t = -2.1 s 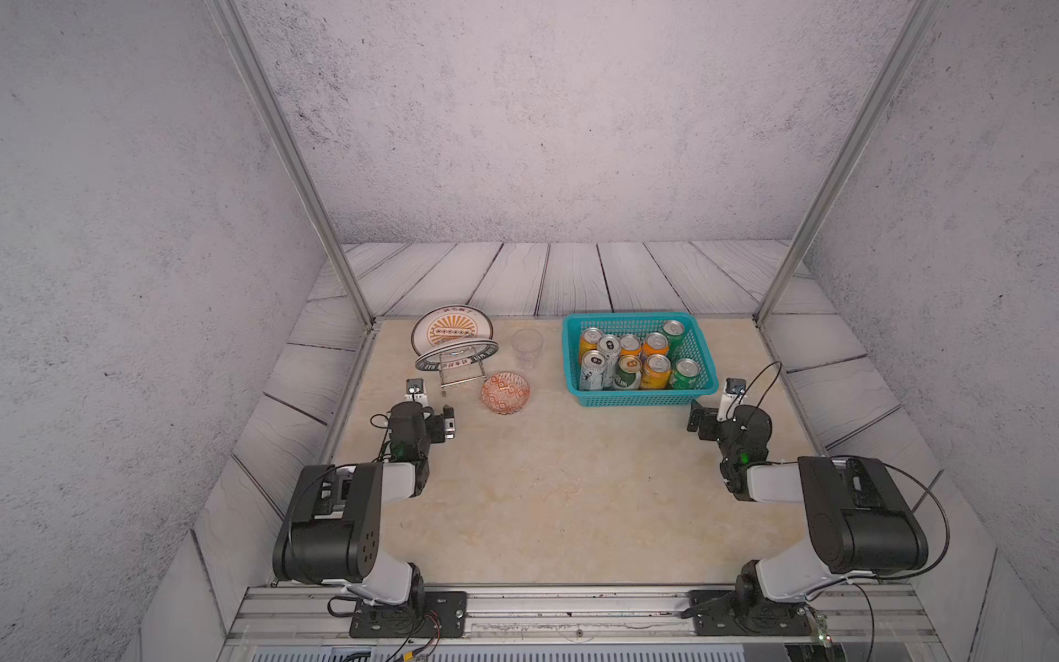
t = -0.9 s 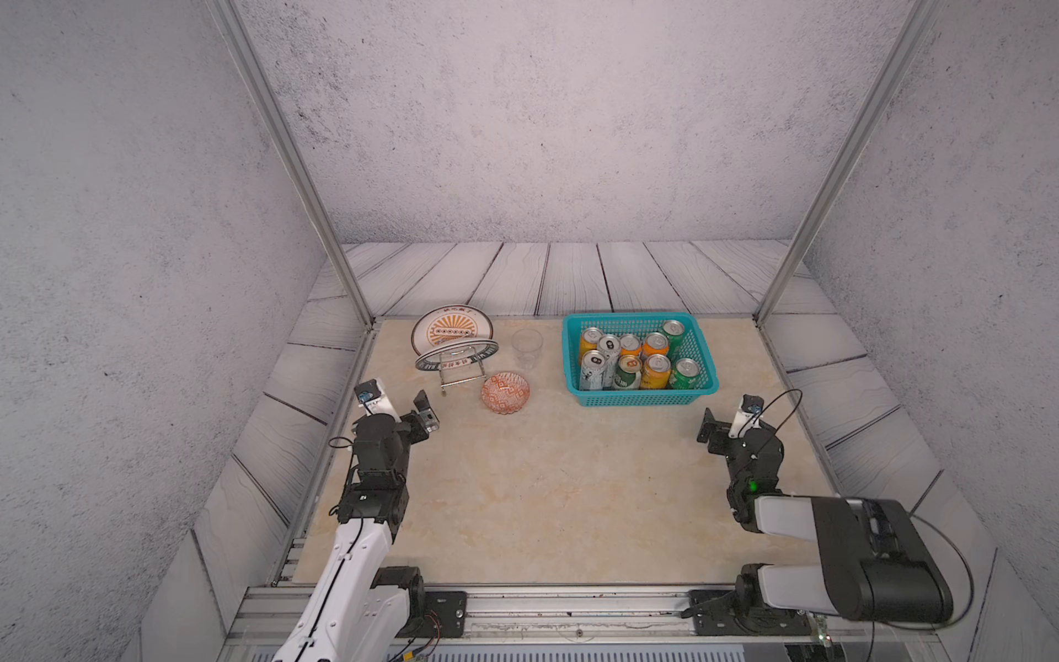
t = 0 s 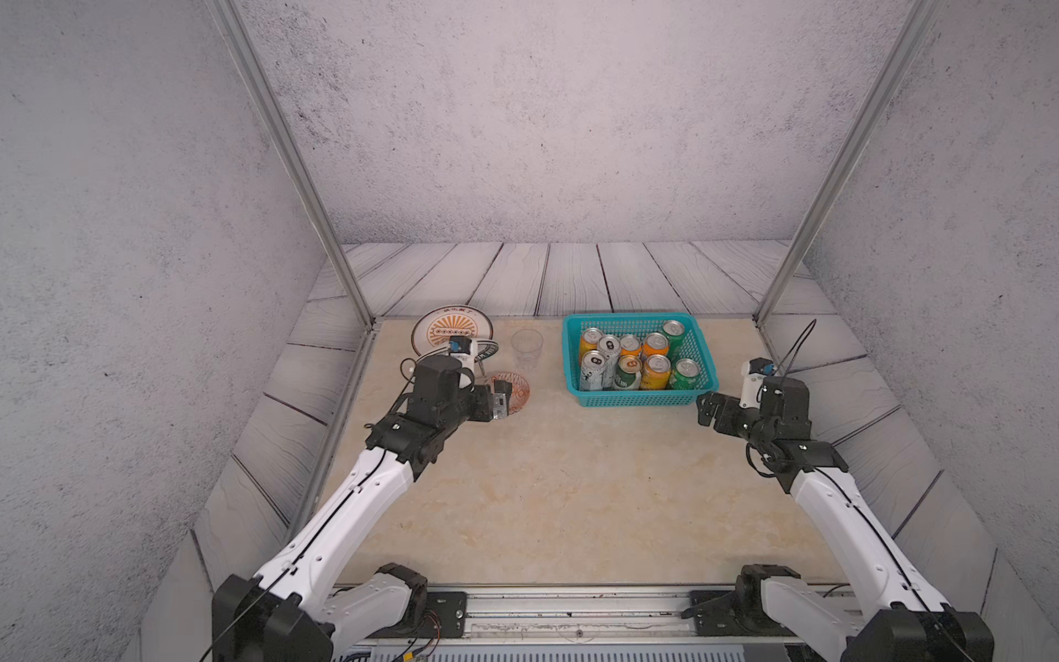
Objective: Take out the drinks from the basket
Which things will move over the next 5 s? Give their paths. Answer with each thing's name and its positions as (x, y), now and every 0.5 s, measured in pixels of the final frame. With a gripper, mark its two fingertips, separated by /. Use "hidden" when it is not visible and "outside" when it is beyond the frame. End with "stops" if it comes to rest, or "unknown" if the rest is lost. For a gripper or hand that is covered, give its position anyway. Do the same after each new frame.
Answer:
white slim can: (592, 371) (592, 371) (592, 371) (592, 371) (591, 370) (580, 366) (544, 369) (509, 411) (506, 422) (503, 430) (504, 430)
robot's left gripper: (469, 385)/(511, 386) (544, 361)/(583, 375) (580, 347)/(614, 364) (586, 359)/(614, 374) (590, 361)/(610, 373) (584, 341)/(605, 354) (535, 346)/(561, 360) (495, 400)/(520, 411) (488, 406)/(513, 412) (494, 415)/(518, 422) (494, 413)/(522, 420)
robot's right gripper: (698, 398)/(739, 410) (700, 410)/(742, 422) (702, 413)/(745, 424) (703, 418)/(747, 428) (705, 418)/(749, 429) (707, 420)/(751, 431) (708, 422)/(754, 432) stops

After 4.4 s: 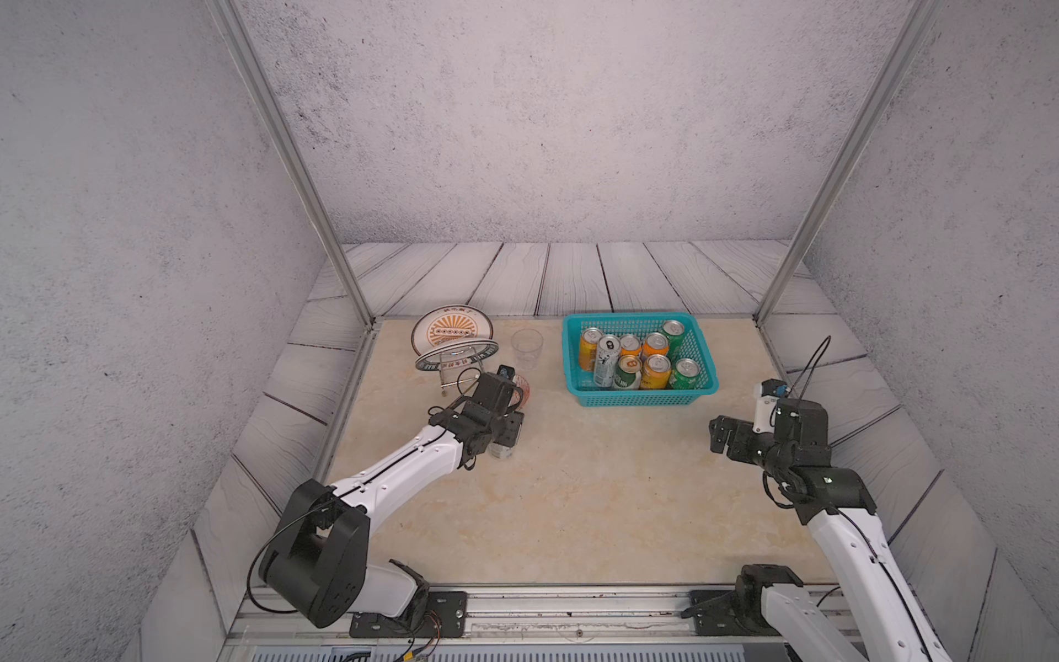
robot's left gripper: (493, 415)/(517, 422) (496, 414)/(520, 420) (488, 407)/(525, 417) (470, 388)/(514, 397) (455, 384)/(501, 392) stops
robot's right gripper: (711, 424)/(758, 435) (712, 425)/(759, 436) (712, 425)/(759, 435) (705, 400)/(750, 409) (658, 356)/(699, 356) (606, 340)/(643, 332) (590, 349)/(618, 340) (587, 353)/(612, 345) stops

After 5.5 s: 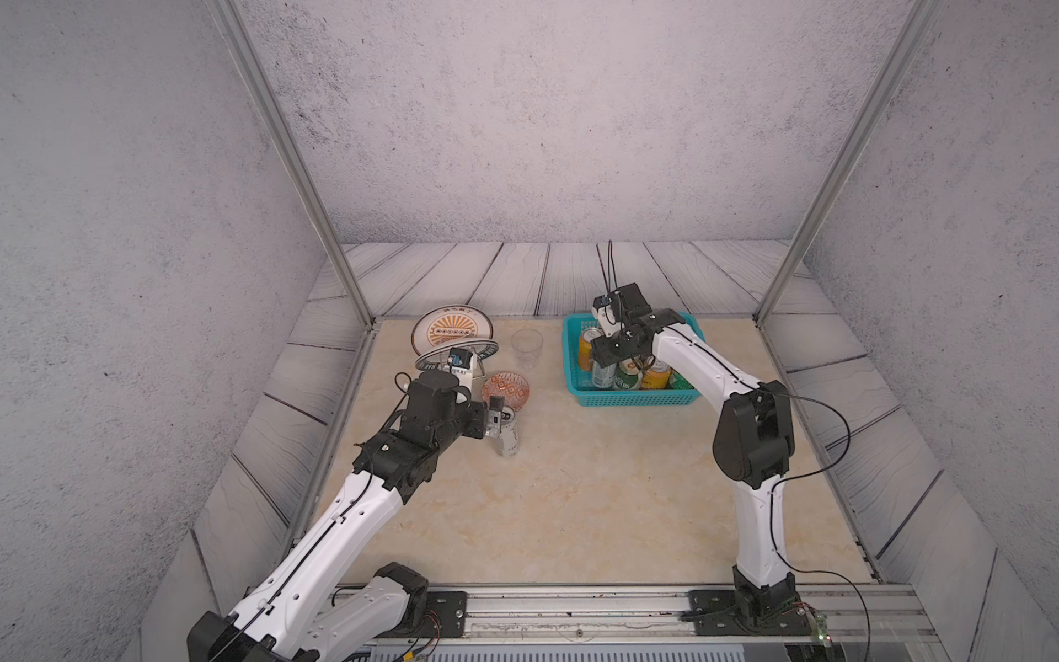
white slim can: (606, 361) (604, 344) (577, 386) (558, 409) (551, 424) stops
robot's left gripper: (458, 392)/(503, 400) (463, 399)/(507, 407) (460, 418)/(503, 424) (457, 434)/(500, 439) (456, 435)/(499, 440) (456, 437)/(499, 441) (456, 437)/(498, 441) (453, 437)/(497, 441) (453, 424)/(497, 430) stops
robot's right gripper: (594, 356)/(614, 348) (594, 338)/(617, 327) (568, 384)/(590, 368) (548, 409)/(569, 391) (540, 426)/(560, 410) (538, 434)/(558, 418) (535, 433)/(560, 414) (537, 427)/(571, 400) (579, 380)/(617, 356) (612, 361)/(649, 347) (610, 369)/(643, 357)

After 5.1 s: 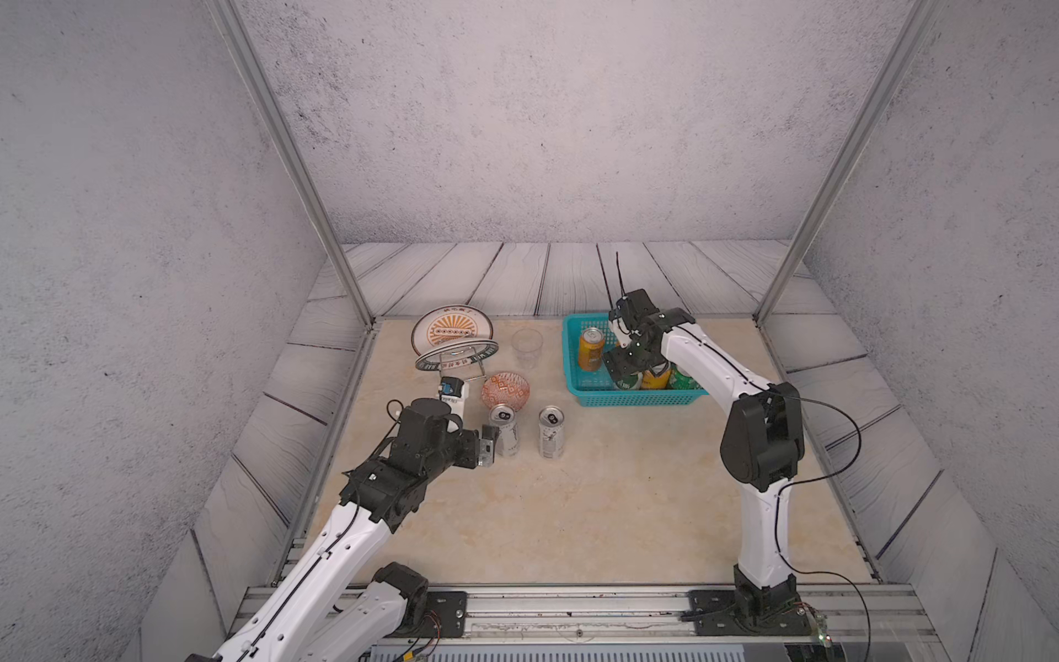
green and cream can with gold top: (627, 372) (627, 372) (627, 372) (627, 372) (628, 367) (627, 378) (616, 414) (602, 425) (599, 429) stops
robot's right gripper: (611, 373)/(643, 361) (610, 376)/(642, 365) (612, 382)/(639, 373) (613, 381)/(638, 373) (619, 362)/(647, 354) (622, 380)/(650, 369) (607, 419)/(635, 406) (593, 429)/(619, 416) (586, 432)/(612, 419) (587, 438)/(613, 426) (587, 440)/(612, 427)

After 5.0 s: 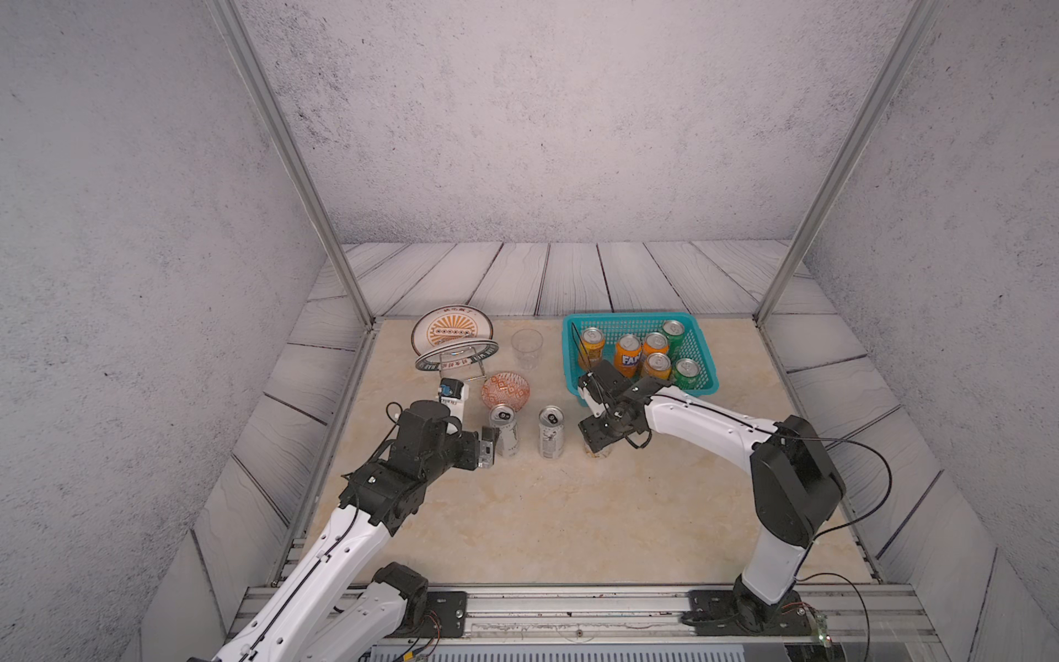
robot's right gripper: (587, 440)/(612, 427) (584, 441)/(614, 425) (588, 419)/(627, 399) (645, 376)/(689, 364) (670, 369)/(710, 365) (669, 375)/(705, 372) (670, 381)/(700, 378) (668, 383)/(695, 380) (669, 382)/(695, 379) (673, 377)/(700, 374) (681, 358)/(711, 354)

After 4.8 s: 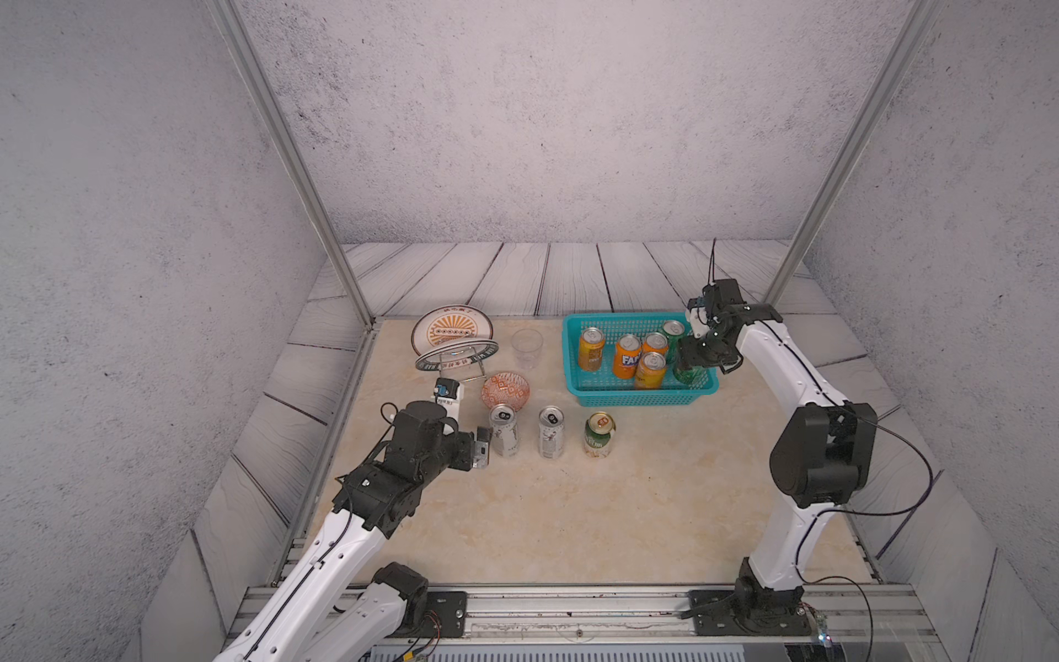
green soda can: (688, 364) (687, 366) (668, 394) (653, 418) (651, 428) stops
robot's right gripper: (679, 363)/(708, 359) (681, 356)/(712, 352) (652, 399)/(682, 392) (644, 421)/(673, 414) (641, 430)/(671, 423) (637, 436)/(665, 429) (635, 439)/(663, 432) (635, 438)/(663, 431) (633, 438)/(665, 430) (637, 409)/(680, 398) (648, 362)/(692, 351)

